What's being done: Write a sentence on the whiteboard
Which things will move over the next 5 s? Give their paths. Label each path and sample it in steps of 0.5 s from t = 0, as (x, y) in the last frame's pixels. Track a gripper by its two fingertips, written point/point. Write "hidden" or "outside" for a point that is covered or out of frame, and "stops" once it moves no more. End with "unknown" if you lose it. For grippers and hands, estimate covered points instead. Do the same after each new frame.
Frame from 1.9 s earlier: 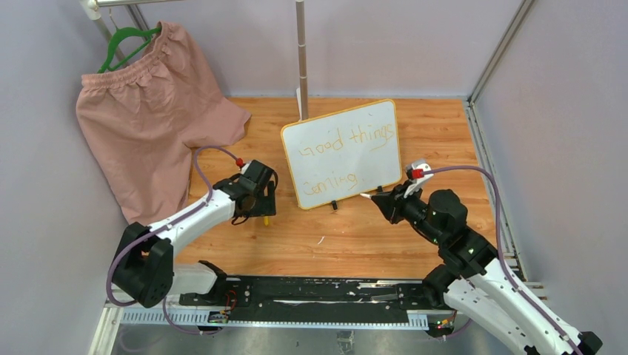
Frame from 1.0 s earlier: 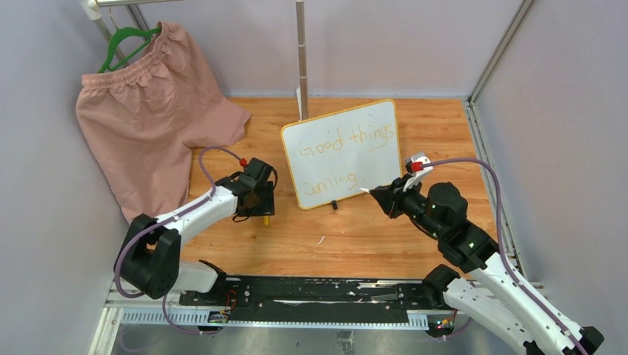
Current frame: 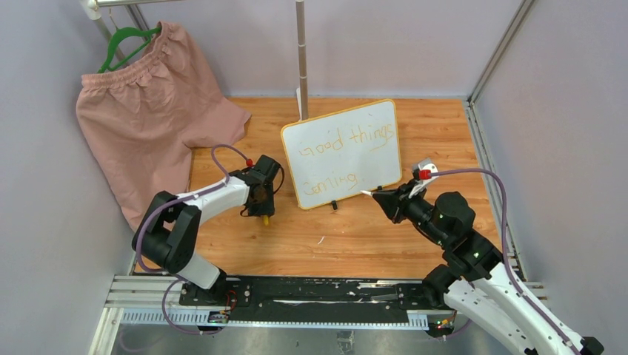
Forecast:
yellow marker cap: (266, 220) (266, 220) (266, 220) (264, 220) (260, 218) (259, 180) (273, 135) (266, 117) stops
white marker pen: (382, 197) (384, 198) (385, 198) (387, 199) (386, 200) (378, 191) (332, 171) (304, 166) (303, 156) (300, 156) (297, 155)
robot's left gripper: (260, 214)/(269, 214) (261, 214)/(268, 213) (260, 216)/(269, 214) (262, 216)/(266, 215) (258, 214)/(261, 213) (256, 173)/(260, 172) (269, 129)/(271, 127) (262, 111)/(262, 109) (256, 108)/(255, 106) (259, 109)/(258, 107) (260, 111)/(259, 110)
robot's right gripper: (374, 193)/(376, 192) (377, 194)/(379, 193) (378, 194)/(380, 193) (381, 195)/(383, 194) (381, 196)/(383, 195) (372, 187)/(374, 186) (325, 168)/(327, 165) (295, 161)/(298, 158) (295, 148)/(298, 146) (291, 151)/(294, 149) (288, 151)/(290, 148)

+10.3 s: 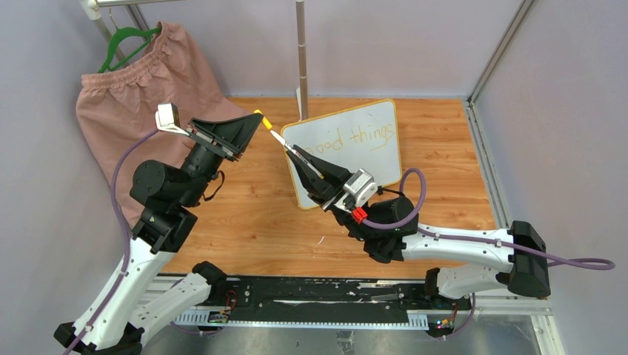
white marker pen: (296, 154) (295, 155) (294, 155) (296, 154) (297, 153) (297, 153) (297, 153) (296, 153) (292, 150) (287, 147) (282, 146)
robot's right gripper: (288, 150)/(290, 147) (284, 151)/(287, 148) (285, 151)/(287, 148) (286, 150)/(289, 147) (288, 148)/(291, 146) (288, 148)/(291, 145) (288, 148)/(291, 145) (287, 148)/(290, 145) (283, 146)/(286, 144) (275, 141)/(278, 139) (267, 136)/(270, 133)

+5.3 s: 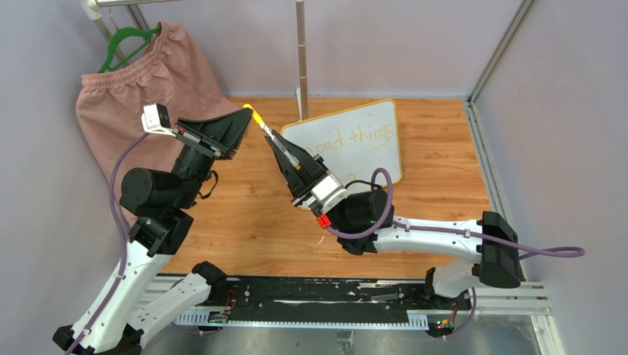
yellow marker cap: (254, 114) (255, 111) (253, 108) (252, 106) (251, 107) (255, 114) (253, 140) (296, 158) (314, 197) (328, 233) (329, 240)
white marker pen: (280, 145) (280, 143) (277, 141) (277, 140) (277, 141) (281, 147) (279, 167) (323, 177) (339, 204) (351, 228) (351, 235)
robot's left gripper: (254, 109)/(253, 108) (257, 108)/(256, 107) (257, 106)/(255, 105) (260, 105)/(259, 105) (260, 107)/(258, 107) (262, 113)/(261, 113) (280, 136)/(277, 133) (246, 152)/(254, 148) (214, 166)/(237, 159) (226, 176)/(254, 171) (232, 181)/(259, 176)
robot's right gripper: (265, 136)/(268, 133) (266, 135)/(269, 132) (264, 132)/(267, 129) (263, 128)/(266, 125) (262, 129)/(266, 126) (265, 137)/(268, 134) (265, 157)/(268, 154) (309, 170)/(311, 167) (344, 182)/(345, 181) (339, 228)/(340, 228) (344, 235)/(351, 237)

